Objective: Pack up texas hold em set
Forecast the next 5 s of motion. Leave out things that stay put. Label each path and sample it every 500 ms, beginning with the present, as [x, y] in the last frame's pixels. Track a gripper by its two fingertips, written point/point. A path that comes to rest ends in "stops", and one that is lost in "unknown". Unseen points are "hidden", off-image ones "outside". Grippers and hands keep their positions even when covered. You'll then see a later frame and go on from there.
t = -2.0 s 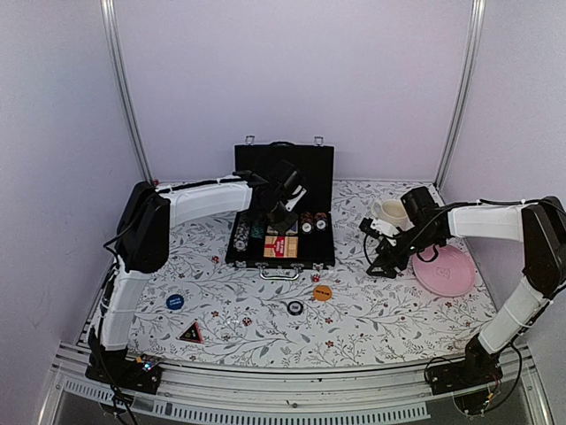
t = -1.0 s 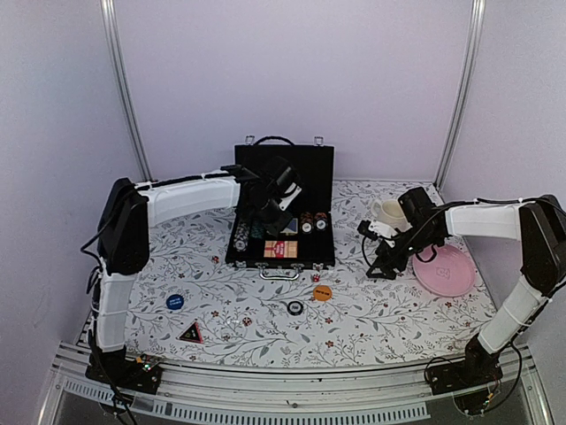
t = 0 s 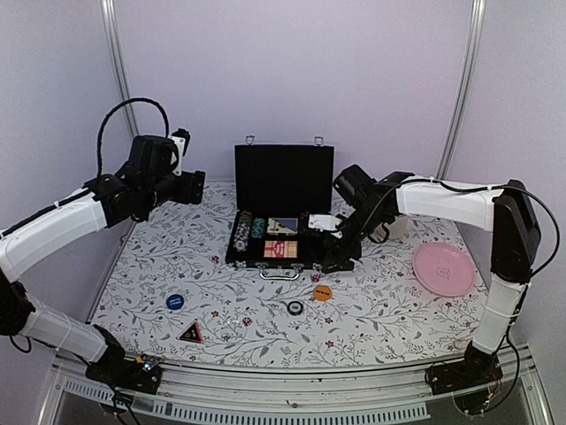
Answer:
robot's left gripper: [169, 174]/[203, 181] [202, 270]/[224, 281] [224, 316]/[250, 339] [222, 322]/[247, 342] [220, 327]/[243, 344] [222, 326]/[245, 343] [226, 326]/[246, 341] [224, 326]/[242, 339] [241, 265]/[261, 277] [267, 220]/[285, 227] [272, 218]/[289, 224]
robot's right gripper: [324, 271]/[326, 245] [329, 282]/[331, 258] [358, 265]/[365, 243] [356, 264]/[363, 242] [355, 263]/[362, 242] [355, 264]/[362, 243] [355, 266]/[362, 245] stops

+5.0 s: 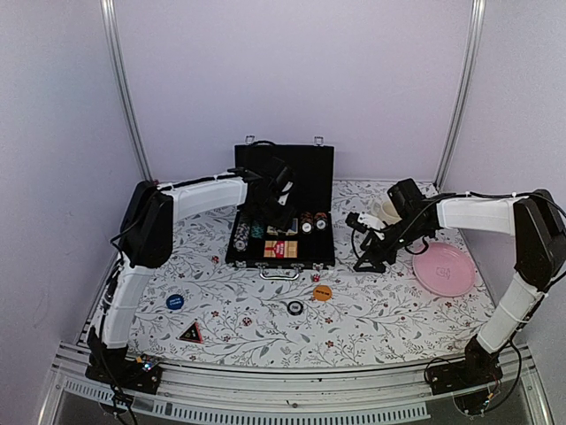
robot's left gripper: [271, 219]/[288, 225] [272, 219]/[288, 225] [271, 219]/[290, 226] [261, 214]/[282, 220] [219, 261]/[242, 270] [185, 323]/[209, 337] [182, 328]/[207, 342] [183, 333]/[206, 347] [187, 334]/[206, 346] [210, 293]/[231, 304] [267, 251]/[287, 260]
robot's right gripper: [355, 269]/[362, 248] [355, 271]/[362, 251] [355, 273]/[363, 253] [356, 273]/[363, 254] [353, 277]/[359, 256] [351, 282]/[357, 261] stops

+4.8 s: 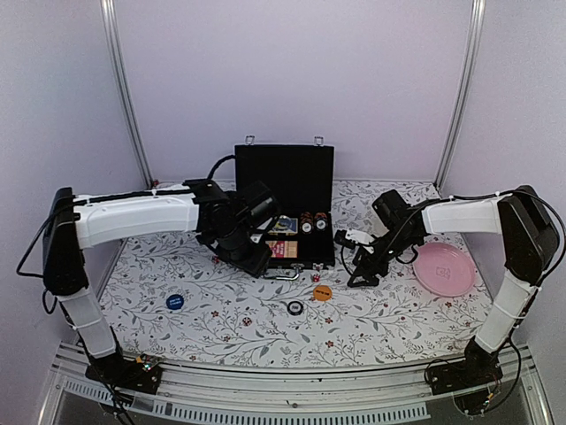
robot's left gripper: [242, 262]/[262, 272] [277, 239]/[296, 247] [275, 242]/[294, 250] [273, 246]/[292, 255] [272, 237]/[293, 248] [272, 227]/[291, 233] [272, 242]/[288, 247] [269, 240]/[289, 246] [231, 206]/[263, 217] [192, 245]/[209, 247] [200, 256]/[214, 257]

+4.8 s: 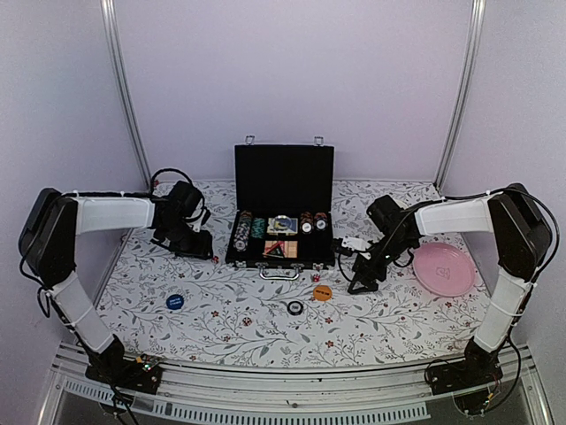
red die: [215, 259] [215, 259] hidden hidden hidden hidden hidden hidden [276, 237] hidden [276, 237]
robot's left gripper: [197, 254]/[212, 256] [206, 253]/[217, 255] [209, 258]/[218, 259] [212, 257]/[216, 258] [238, 225]/[242, 225] [272, 232]/[276, 233] [272, 234]/[276, 235] [268, 236]/[276, 237] [267, 224]/[276, 227] [257, 298]/[267, 305] [245, 317]/[256, 325]

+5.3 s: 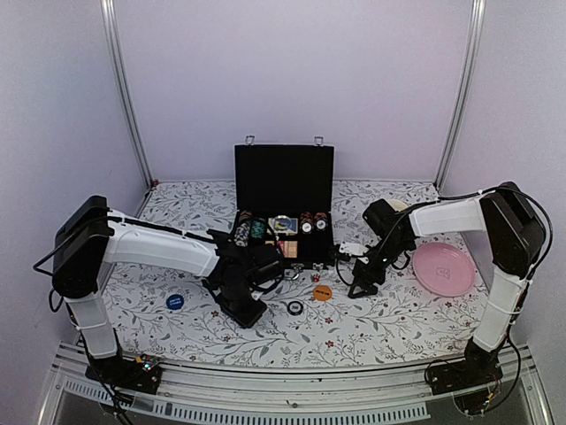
robot's left gripper: [243, 320]/[252, 326] [260, 302]/[265, 305] [243, 313]/[255, 323] [246, 319]/[254, 326] [249, 318]/[253, 321] [275, 217]/[279, 219] [285, 231]/[289, 232] [281, 230]/[285, 231] [281, 232]/[284, 233] [278, 233]/[286, 235] [270, 234]/[277, 235]

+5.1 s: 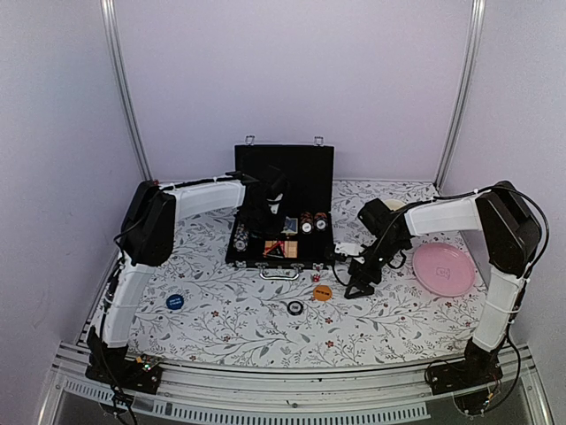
red die: [315, 278] [315, 278] [315, 278] [315, 278] [315, 278] [310, 269] [290, 235] [282, 237] stops
robot's left gripper: [268, 234]/[274, 236] [269, 227]/[277, 229] [257, 230]/[267, 234] [238, 190]/[262, 201] [233, 195]/[254, 203] [232, 190]/[253, 197] [227, 185]/[248, 192] [225, 185]/[246, 191] stops
robot's right gripper: [347, 298]/[351, 274] [346, 297]/[350, 274] [338, 300]/[340, 280] [318, 282]/[320, 269] [317, 283]/[317, 275] [313, 274]/[314, 272] [291, 232]/[292, 230] [289, 235]/[290, 233] [291, 237]/[292, 235] [291, 238]/[296, 229] [296, 232]/[302, 222]

